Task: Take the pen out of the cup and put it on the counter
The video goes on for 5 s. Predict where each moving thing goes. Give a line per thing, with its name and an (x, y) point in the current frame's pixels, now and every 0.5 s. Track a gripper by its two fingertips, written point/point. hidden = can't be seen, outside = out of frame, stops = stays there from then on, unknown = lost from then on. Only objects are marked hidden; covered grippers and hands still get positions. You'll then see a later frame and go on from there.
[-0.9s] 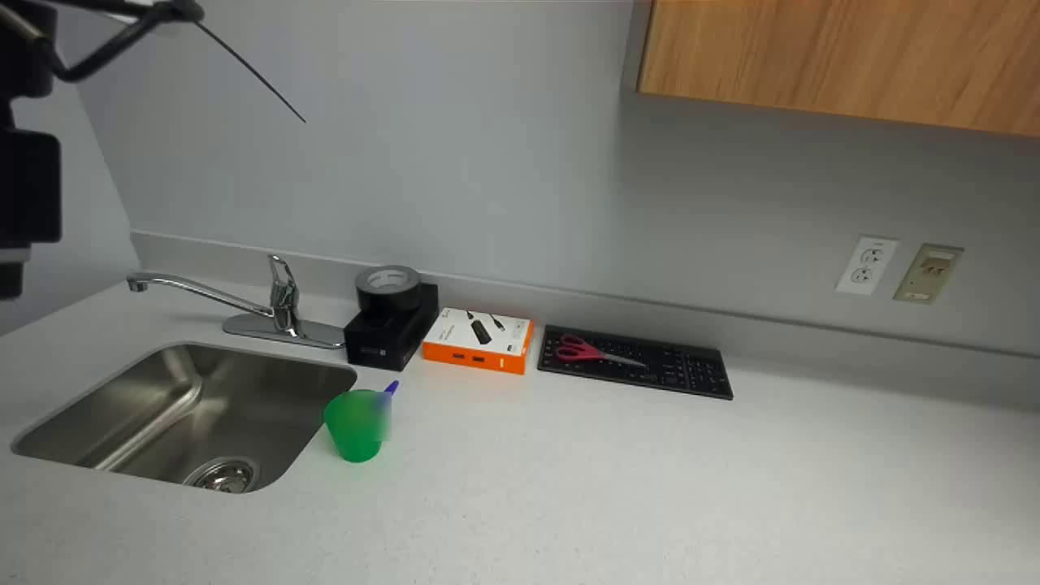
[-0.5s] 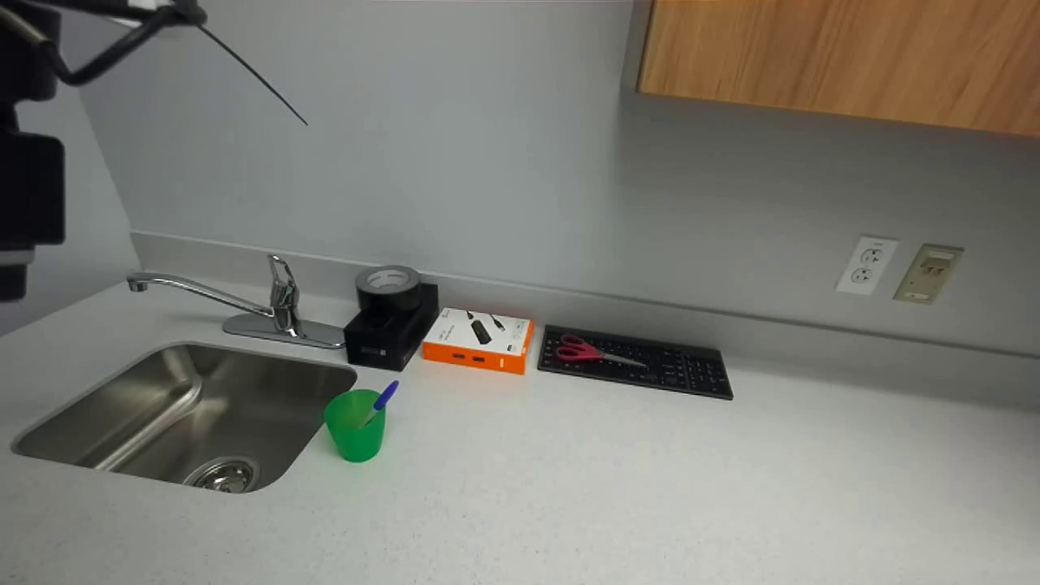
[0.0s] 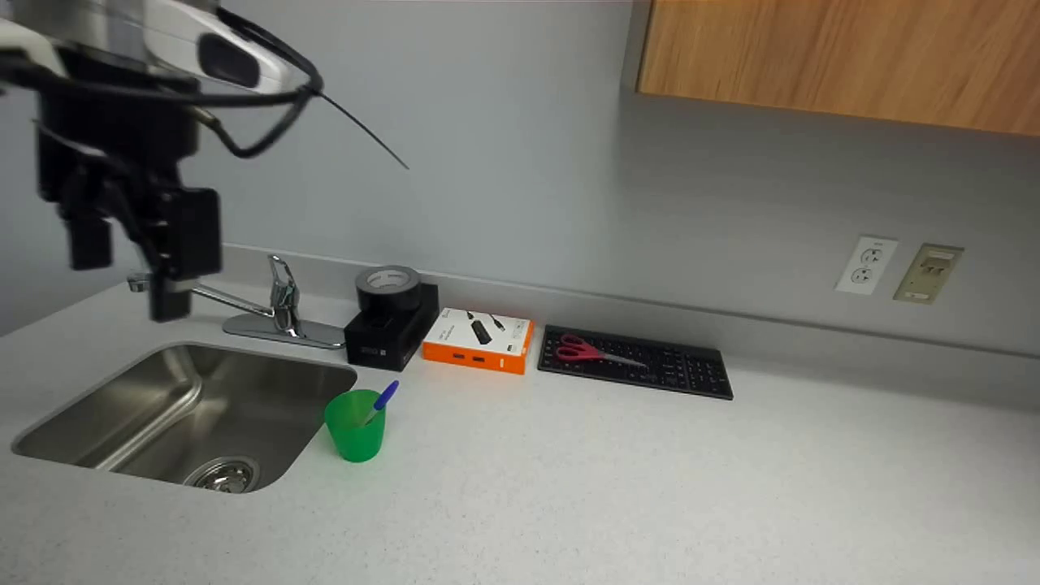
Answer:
blue-capped marker pen: (372, 414) (372, 414) (372, 414) (372, 414) (372, 414) (372, 414) (376, 394) (379, 373) (401, 362) (449, 414) (461, 452)
gripper: (181, 315)/(109, 270) (346, 360)/(292, 318) (349, 362)/(297, 320) (377, 390)/(331, 351) (400, 416)/(361, 380) (403, 423)/(371, 393) (394, 402)/(385, 393) (394, 377)/(388, 372) (421, 322)/(415, 316) (482, 386)/(478, 380) (487, 424)/(482, 420)

